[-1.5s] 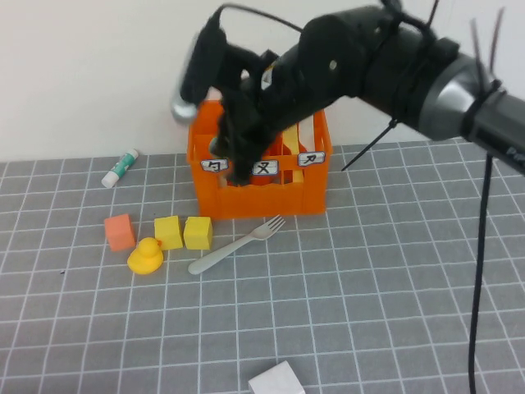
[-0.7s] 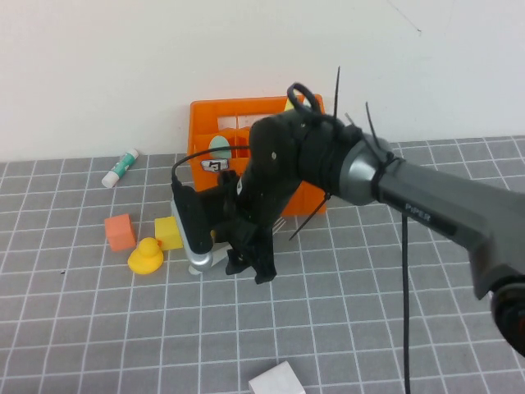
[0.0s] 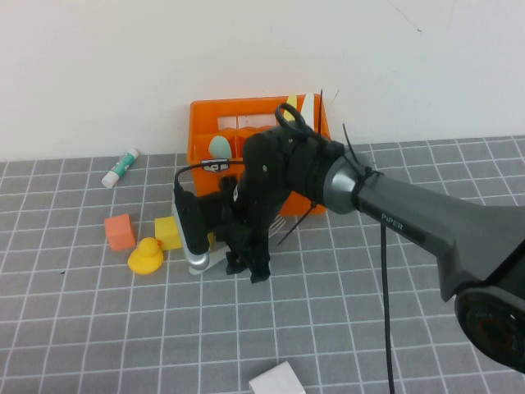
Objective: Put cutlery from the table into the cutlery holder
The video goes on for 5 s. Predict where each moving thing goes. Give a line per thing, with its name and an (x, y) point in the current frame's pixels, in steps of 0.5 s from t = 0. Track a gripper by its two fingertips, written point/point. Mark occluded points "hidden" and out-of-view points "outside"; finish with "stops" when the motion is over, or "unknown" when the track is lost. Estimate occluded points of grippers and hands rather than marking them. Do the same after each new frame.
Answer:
robot's right gripper: (231, 268)/(222, 240) (244, 262)/(226, 237) (238, 267)/(228, 249) (193, 257)/(193, 243) (202, 274)/(204, 254) (198, 274)/(202, 253) (226, 249)/(230, 228) (223, 258)/(228, 238) (238, 280)/(242, 259) (233, 264)/(237, 243) (229, 234)/(236, 214)

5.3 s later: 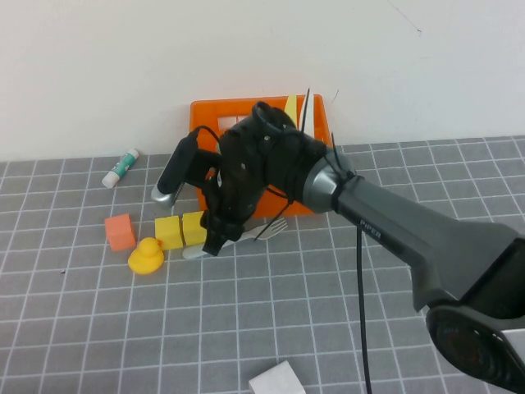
robot's right gripper: (217, 232)/(227, 211) (216, 237)/(223, 224) (235, 252)/(239, 243) (217, 270)/(220, 260) (211, 258)/(212, 248) (190, 234)/(192, 202) (220, 247)/(220, 218) (222, 237)/(222, 213) (222, 245)/(223, 222) (223, 246)/(225, 224) (225, 250)/(230, 231)

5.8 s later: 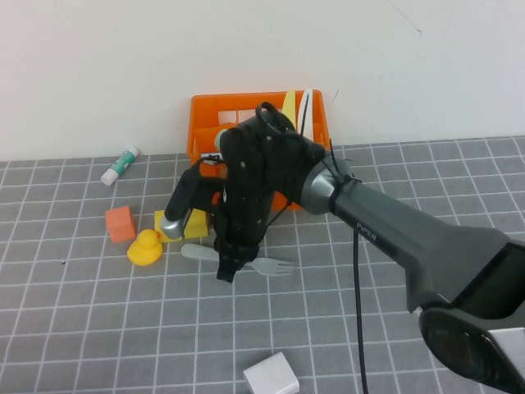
grey plastic fork: (238, 260) (237, 268) (235, 276) (221, 249) (199, 200) (194, 148) (203, 94) (217, 55) (254, 77) (258, 109) (253, 143)
robot's right gripper: (231, 265)/(234, 257) (221, 277)/(227, 258) (217, 284)/(223, 262) (216, 276)/(220, 267) (187, 198)/(193, 188) (171, 116)/(180, 108) (153, 61)/(163, 53) (214, 24)/(226, 17) (250, 58)/(261, 54) (248, 70)/(259, 66) (235, 102)/(258, 95)

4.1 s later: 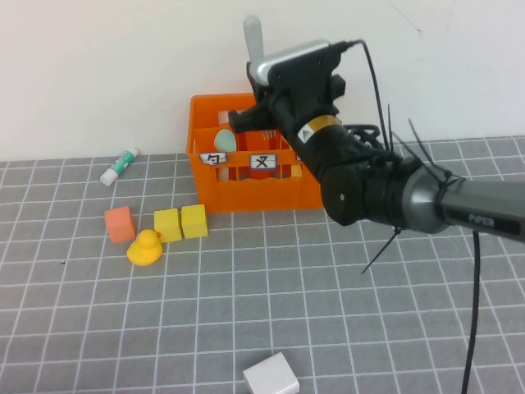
grey plastic fork: (262, 81) (257, 115) (252, 142) stops
robot's right gripper: (253, 70)/(264, 66) (245, 72)/(256, 69) (234, 100)/(258, 93) (273, 97)/(280, 95) (374, 119)/(374, 118) (458, 271)/(458, 271) (483, 293)/(483, 293) (497, 321)/(497, 321) outside outside outside

